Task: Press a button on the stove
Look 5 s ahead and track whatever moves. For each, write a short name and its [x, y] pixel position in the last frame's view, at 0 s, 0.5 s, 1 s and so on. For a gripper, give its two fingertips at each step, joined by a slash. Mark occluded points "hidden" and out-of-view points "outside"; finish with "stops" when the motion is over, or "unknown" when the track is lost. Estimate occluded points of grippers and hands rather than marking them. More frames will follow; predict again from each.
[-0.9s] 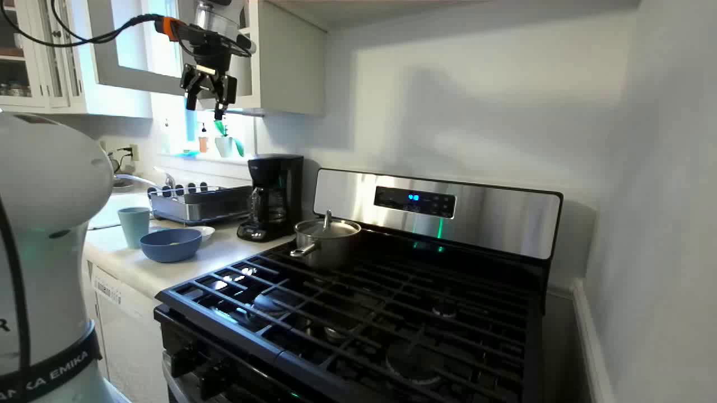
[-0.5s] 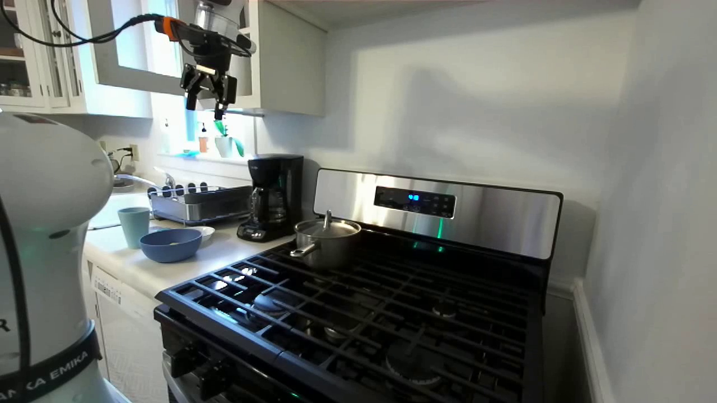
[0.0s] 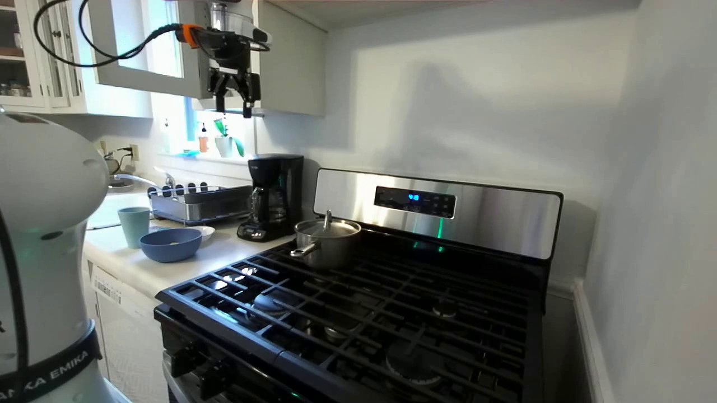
gripper: [246, 118]/[221, 113] [301, 116]/[277, 115] [358, 106]/[329, 110] [392, 127]/[360, 130] [411, 156]/[380, 157] [412, 155]/[381, 156] [413, 170]/[383, 169] [426, 179]/[410, 179] [439, 194]/[439, 194] [448, 203]/[448, 203] [445, 200]/[444, 200]

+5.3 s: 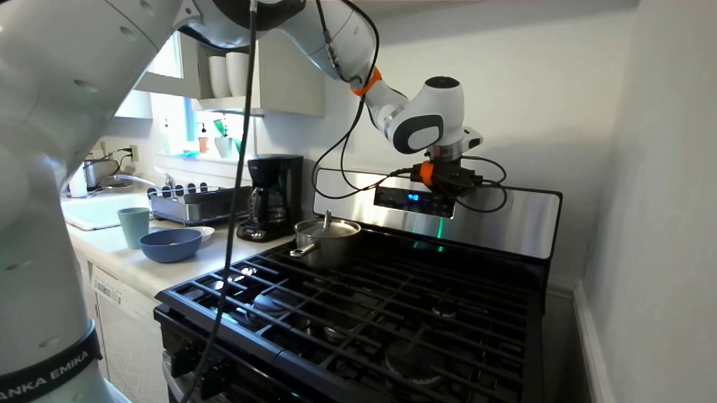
gripper: [446, 204]/[446, 204] [446, 205]/[445, 205] [445, 205]/[445, 205] [445, 204]/[445, 204] [446, 202]/[445, 202] [446, 202]/[446, 202] [446, 202]/[446, 201] [446, 202]/[446, 201] [448, 199]/[448, 199] [406, 192]/[406, 192] [376, 190]/[366, 188]

